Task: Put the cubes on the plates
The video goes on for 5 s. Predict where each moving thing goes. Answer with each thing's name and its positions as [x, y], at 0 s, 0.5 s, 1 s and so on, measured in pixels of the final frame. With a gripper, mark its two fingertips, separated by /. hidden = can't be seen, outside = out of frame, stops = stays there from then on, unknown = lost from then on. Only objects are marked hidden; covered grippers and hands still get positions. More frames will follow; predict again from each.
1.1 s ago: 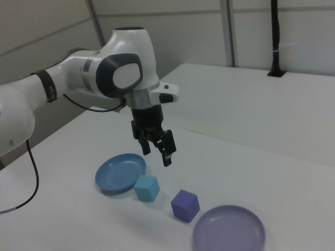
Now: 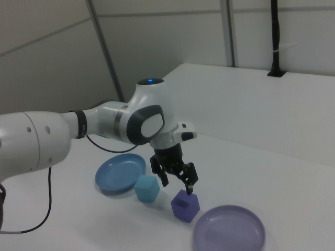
purple cube: [185, 206] [187, 202] [188, 198] [193, 198] [211, 215] [229, 233] stops
gripper: [190, 193]/[167, 186] [193, 204]/[171, 197] [193, 211]/[176, 205] [197, 197]/[184, 191] [230, 222]/[216, 213] [236, 233]/[214, 219] [228, 208]/[205, 195] [183, 183]/[161, 177] [158, 178]/[137, 175] [148, 181]/[127, 180] [151, 184]/[131, 182]

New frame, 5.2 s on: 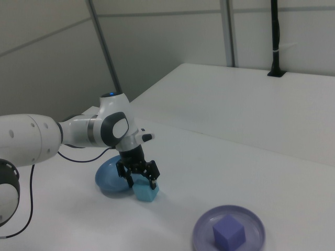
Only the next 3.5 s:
light blue cube: [146, 189] [141, 180] [136, 171] [131, 165] [126, 170] [123, 173] stops
gripper: [153, 188]/[133, 187] [152, 193]/[138, 191] [153, 170]/[139, 168] [134, 170]/[122, 167] [122, 170]/[106, 166] [125, 160]/[109, 156] [156, 164]/[138, 158] [177, 171]/[157, 163]

